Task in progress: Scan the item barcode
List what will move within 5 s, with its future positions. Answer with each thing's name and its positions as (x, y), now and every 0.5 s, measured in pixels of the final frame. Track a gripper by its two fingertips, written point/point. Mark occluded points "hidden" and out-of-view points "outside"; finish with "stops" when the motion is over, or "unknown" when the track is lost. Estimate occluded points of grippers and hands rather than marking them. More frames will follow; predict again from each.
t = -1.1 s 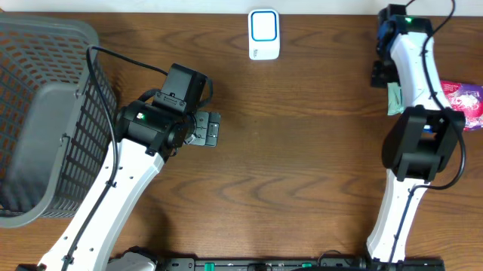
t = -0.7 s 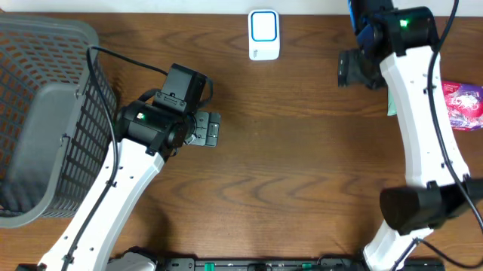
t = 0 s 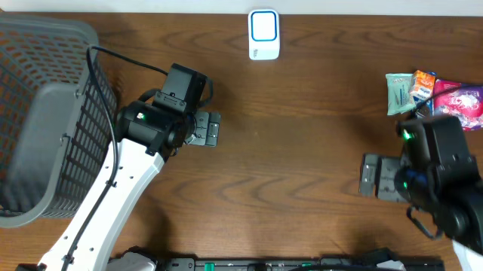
robot's left gripper: (169, 118)/(210, 126) (169, 118)/(210, 126) (169, 118)/(210, 126) (169, 118)/(210, 126) (169, 118)/(210, 126) (169, 118)/(210, 126) (169, 118)/(210, 126) (169, 118)/(210, 126) (169, 118)/(210, 126) (169, 119)/(209, 126) (167, 137)/(206, 144)
robot's right gripper: (362, 166)/(414, 172) (360, 176)/(411, 181) (360, 176)/(411, 181) (346, 160)/(392, 154) (341, 153)/(385, 144) (338, 156)/(380, 147) (335, 158)/(375, 150) stops

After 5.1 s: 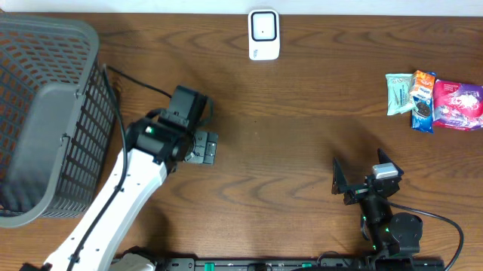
robot's left gripper: (168, 139)/(207, 146) (168, 156)/(205, 165) (166, 167)/(200, 179) (161, 151)/(198, 165) (148, 150)/(186, 160) stops

